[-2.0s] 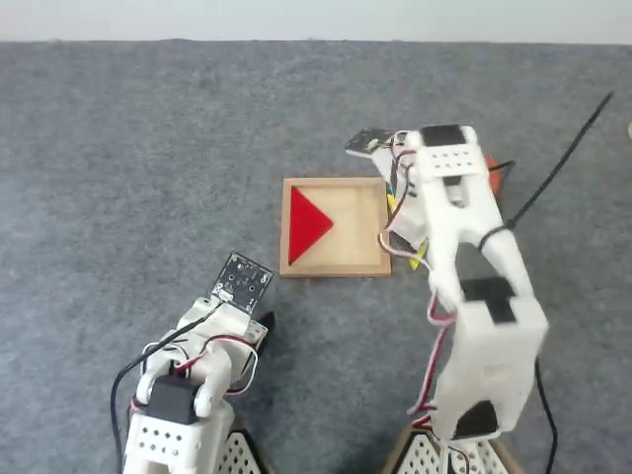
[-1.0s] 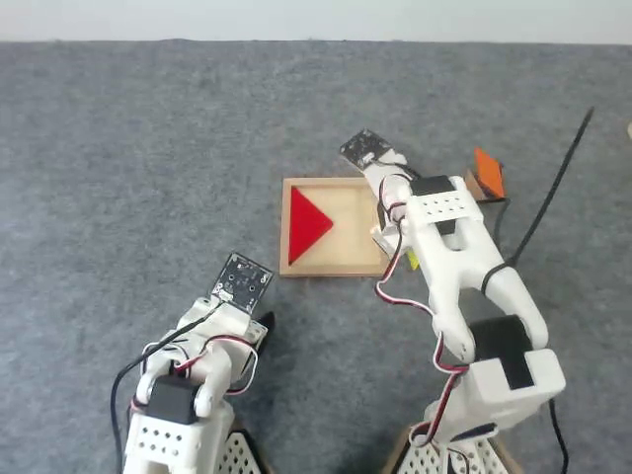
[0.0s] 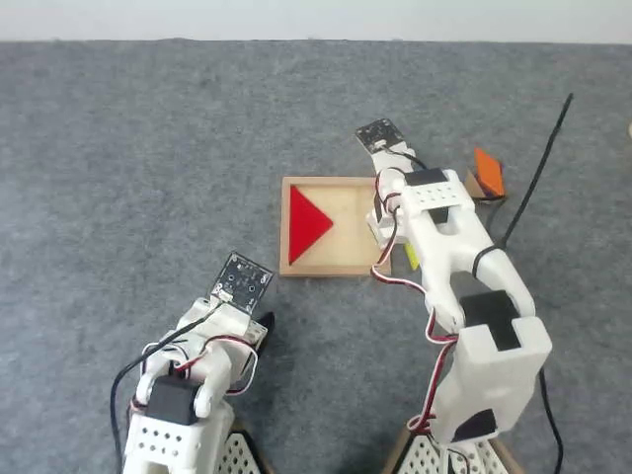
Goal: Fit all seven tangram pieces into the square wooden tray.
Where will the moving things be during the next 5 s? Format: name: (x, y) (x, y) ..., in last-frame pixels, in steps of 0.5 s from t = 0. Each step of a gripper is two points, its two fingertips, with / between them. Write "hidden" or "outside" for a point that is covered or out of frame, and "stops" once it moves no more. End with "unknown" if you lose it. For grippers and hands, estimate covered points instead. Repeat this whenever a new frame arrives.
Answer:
square wooden tray: (336, 227) (333, 226) (331, 225) (330, 225) (330, 225) (329, 225) (325, 226) stops
large red triangle: (305, 225) (303, 223) (302, 223) (300, 223) (300, 223) (299, 224) (294, 225) stops
large yellow triangle: (412, 226) (412, 226) (408, 226) (405, 226) (405, 226) (400, 226) (396, 226) (398, 223) (399, 221) (399, 221) (387, 219)
right gripper: (398, 234)/(425, 224) (397, 235)/(423, 227) (399, 233)/(416, 226) (400, 231)/(411, 226) (400, 231)/(410, 226) (397, 231)/(407, 226) (399, 229)/(409, 224) (402, 222)/(412, 218) (404, 215)/(414, 211) (436, 221)/(446, 219) (430, 223)/(439, 221)

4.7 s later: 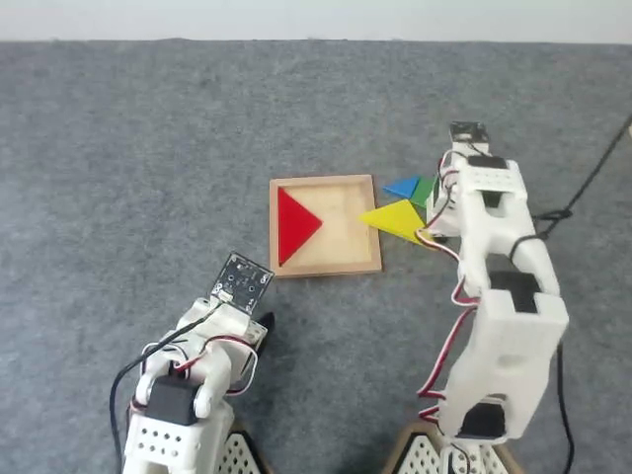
square wooden tray: (325, 226) (318, 226) (312, 225) stops
large yellow triangle: (399, 221) (380, 217) (360, 212) (357, 210) (354, 208) (353, 206) (354, 206) (354, 205) (354, 205) (352, 208) (340, 218)
right gripper: (449, 223)/(458, 222) (417, 222)/(426, 220) (384, 221)/(394, 218) (386, 213)/(396, 210) (388, 204)/(398, 202) (391, 197)/(401, 194) (396, 191)/(406, 188) (400, 185)/(410, 182) (399, 183)/(409, 180) (377, 179)/(387, 178) (344, 195)/(353, 194)

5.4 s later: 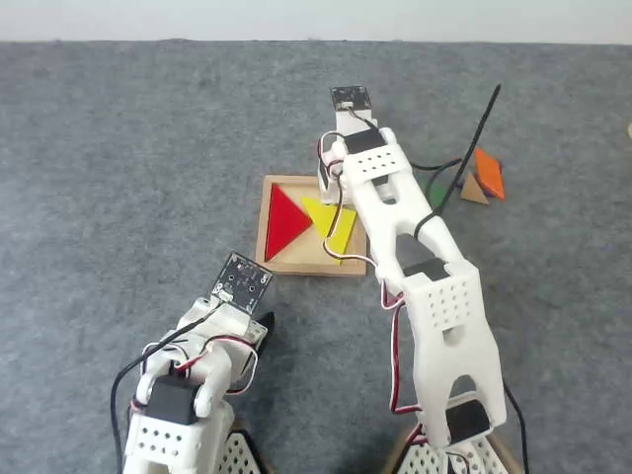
square wooden tray: (312, 225) (312, 225) (312, 225) (313, 226) (313, 226) (313, 226) (312, 227) (322, 234) (340, 247) (352, 259) (357, 265)
large red triangle: (283, 222) (283, 222) (284, 222) (286, 224) (286, 224) (286, 225) (285, 226) (293, 235) (310, 250) (324, 263) (330, 269)
large yellow triangle: (333, 224) (333, 224) (334, 222) (337, 214) (338, 212) (337, 212) (334, 213) (340, 217) (357, 226) (372, 242) (373, 243)
right gripper: (344, 200)/(353, 199) (337, 207)/(346, 204) (338, 230)/(347, 226) (374, 235)/(382, 230) (385, 243)/(392, 238) (369, 242)/(377, 237) (357, 266)/(365, 261) (357, 263)/(365, 259) (386, 269)/(394, 264) (403, 263)/(411, 258) (399, 249)/(407, 245)

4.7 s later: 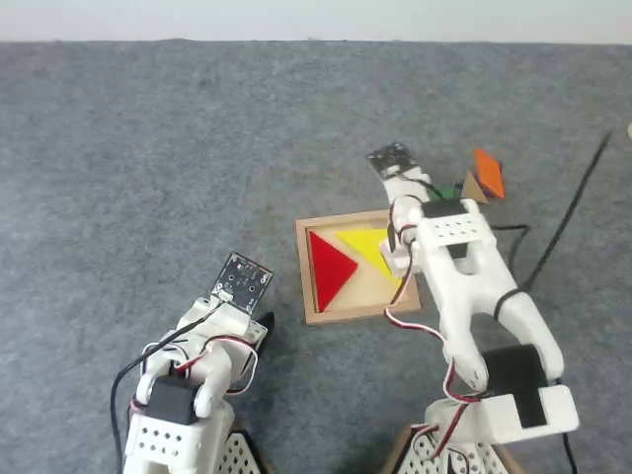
square wooden tray: (357, 265) (357, 265) (357, 265) (357, 265) (357, 263) (361, 258) (363, 252) (372, 236) (374, 234) stops
large red triangle: (330, 269) (330, 269) (330, 269) (330, 269) (331, 267) (336, 262) (338, 256) (350, 236) (351, 234) stops
large yellow triangle: (378, 248) (369, 239) (360, 245) (360, 245) (365, 243) (384, 233) (387, 226) (396, 205) stops
small blue triangle: hidden hidden hidden (409, 191) (409, 190) (409, 188) hidden hidden hidden (414, 171) hidden
right gripper: (410, 261)/(418, 256) (392, 242)/(400, 237) (379, 245)/(387, 240) (374, 248)/(382, 243) (371, 257)/(379, 252) (386, 243)/(394, 238) (392, 235)/(400, 230) (402, 217)/(410, 212) (396, 225)/(404, 221) (390, 234)/(397, 229) (399, 240)/(407, 235)

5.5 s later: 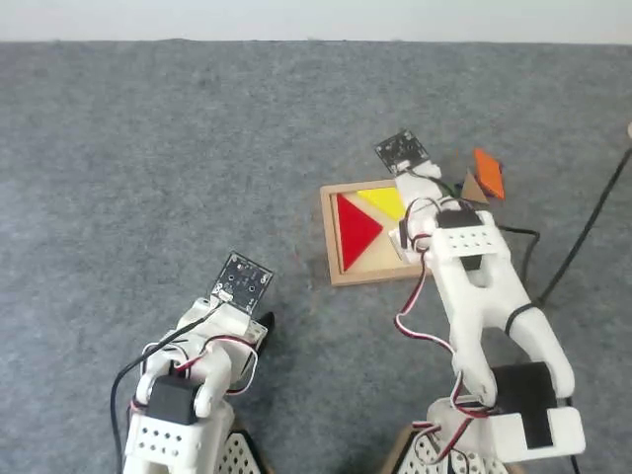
square wooden tray: (379, 231) (379, 231) (379, 231) (379, 231) (379, 231) (379, 231) (379, 231) (379, 232) (383, 243) (388, 253) (388, 253)
large red triangle: (355, 231) (355, 231) (355, 231) (355, 231) (354, 233) (352, 235) (352, 235) (350, 236) (355, 244) (361, 252) (361, 252)
large yellow triangle: (399, 206) (399, 206) (399, 207) (400, 211) (403, 225) (405, 231) (407, 231) (407, 232) (407, 241) (408, 249) (408, 249)
right gripper: (420, 244)/(428, 240) (414, 216)/(421, 212) (399, 201)/(407, 197) (384, 192)/(392, 188) (387, 203)/(395, 198) (388, 214)/(396, 208) (389, 227)/(395, 219) (395, 225)/(401, 217) (408, 216)/(414, 208) (415, 218)/(421, 210) (405, 228)/(411, 220)

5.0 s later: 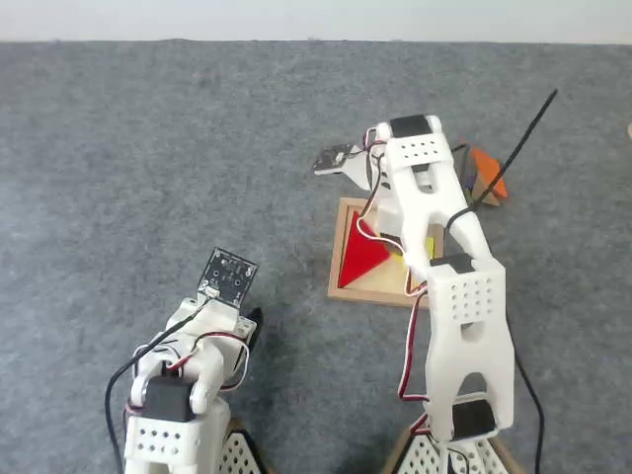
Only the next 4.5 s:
square wooden tray: (388, 253) (388, 253) (388, 253) (389, 253) (395, 256) (402, 261) (410, 265) (416, 269) (421, 272) (421, 272)
large red triangle: (361, 252) (361, 252) (361, 251) (363, 250) (367, 251) (374, 254) (380, 256) (389, 260) (397, 265) (397, 265)
large yellow triangle: (408, 249) (408, 249) (408, 249) (411, 250) (417, 255) (425, 261) (433, 268) (438, 275) (440, 280) (440, 280)
right gripper: (405, 228)/(411, 220) (407, 219)/(413, 211) (407, 247)/(414, 239) (412, 245)/(419, 237) (418, 247)/(425, 239) (424, 250)/(430, 242) (429, 253)/(435, 246) (433, 264)/(439, 256) (440, 265)/(446, 258) (460, 222)/(468, 217)

